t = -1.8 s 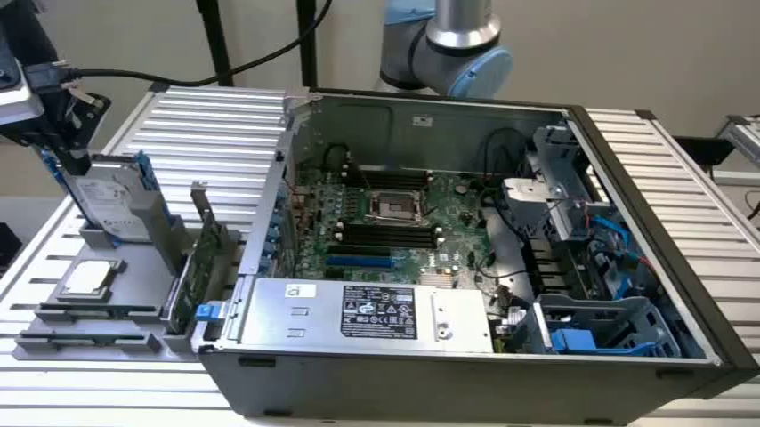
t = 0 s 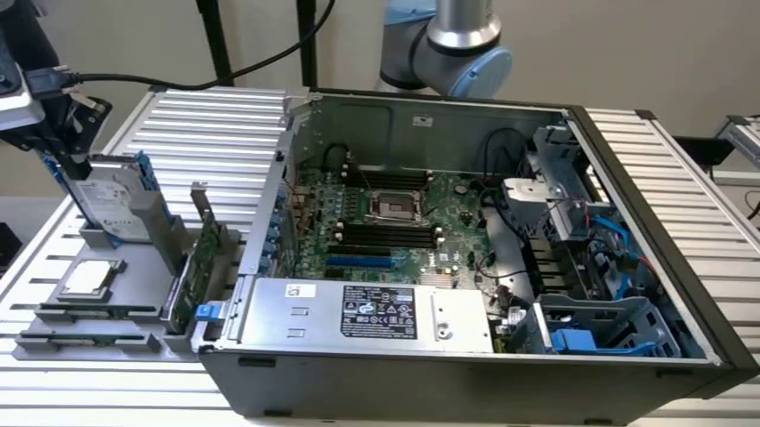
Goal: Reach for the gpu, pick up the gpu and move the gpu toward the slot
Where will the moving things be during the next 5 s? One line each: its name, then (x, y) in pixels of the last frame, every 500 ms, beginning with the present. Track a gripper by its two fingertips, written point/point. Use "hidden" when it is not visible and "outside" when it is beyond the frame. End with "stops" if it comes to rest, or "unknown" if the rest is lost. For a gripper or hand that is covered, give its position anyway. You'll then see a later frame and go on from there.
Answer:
black two-finger gripper: (76, 178)/(87, 176) (87, 187)/(98, 184) (99, 195)/(110, 193) (113, 203)/(124, 201) (131, 210)/(142, 207) (142, 215)/(153, 212) (149, 219)/(160, 217) (154, 223)/(165, 221) stops

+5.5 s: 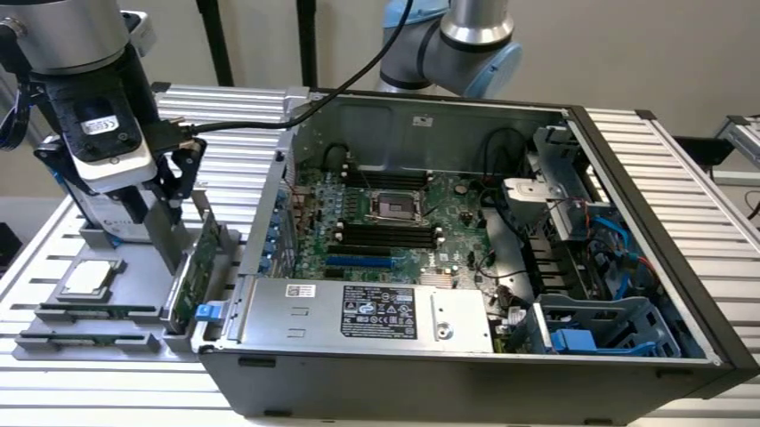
black two-finger gripper: (140, 222)/(177, 222) (141, 224)/(179, 224) (143, 229)/(181, 229) (146, 235)/(184, 235) (149, 241)/(186, 241) (152, 247)/(188, 247) (156, 253)/(191, 253) (159, 258)/(194, 258) (162, 263)/(197, 263) (167, 269)/(200, 269) (169, 272)/(201, 272)

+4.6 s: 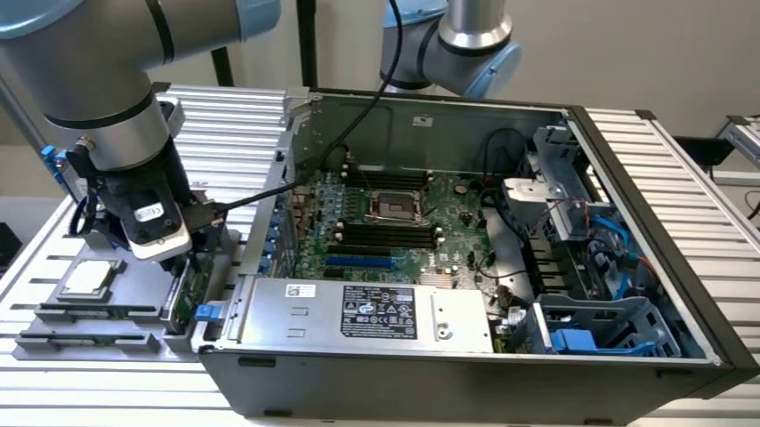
green graphics card: (195, 269) (195, 269) (195, 269) (195, 269) (195, 269) (195, 269) (195, 269) (193, 267) (191, 263) (187, 257) (183, 250)
black two-finger gripper: (167, 270)/(201, 270) (169, 273)/(201, 273) (171, 274)/(201, 274) (174, 275)/(199, 275) (176, 276)/(196, 276) (178, 276)/(195, 276) (178, 276)/(195, 276) (177, 274)/(193, 274) (174, 270)/(191, 270) (170, 261)/(187, 261) (166, 253)/(184, 253)

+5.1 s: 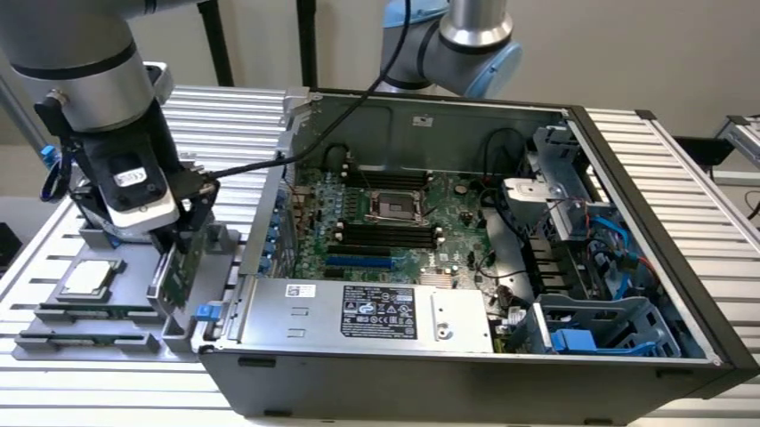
green graphics card: (182, 249) (176, 238) (171, 227) (165, 217) (161, 202) (166, 188) (180, 176) (202, 170) (227, 167) (253, 165) (277, 166)
black two-finger gripper: (165, 251)/(183, 251) (159, 237)/(178, 238) (153, 223)/(172, 224) (146, 209)/(167, 210) (142, 192)/(164, 193) (146, 175)/(170, 177) (163, 159)/(188, 162) (186, 150)/(211, 152) (213, 146)/(237, 148) (240, 144)/(264, 145) (267, 145)/(290, 146)

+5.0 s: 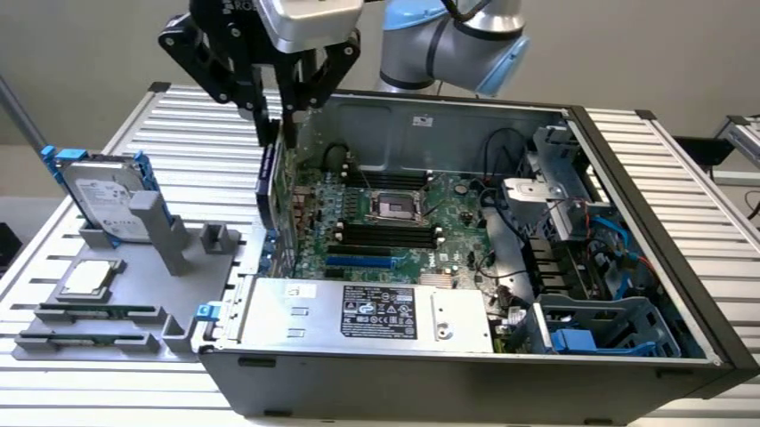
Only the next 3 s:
green graphics card: (277, 166) (301, 167) (325, 168) (348, 171) (371, 174) (395, 177) (413, 179)
black two-finger gripper: (267, 145)/(290, 146) (293, 146)/(316, 147) (318, 148)/(340, 148) (340, 151)/(363, 151) (363, 153)/(385, 154) (386, 156)/(407, 157) (404, 158)/(425, 159)

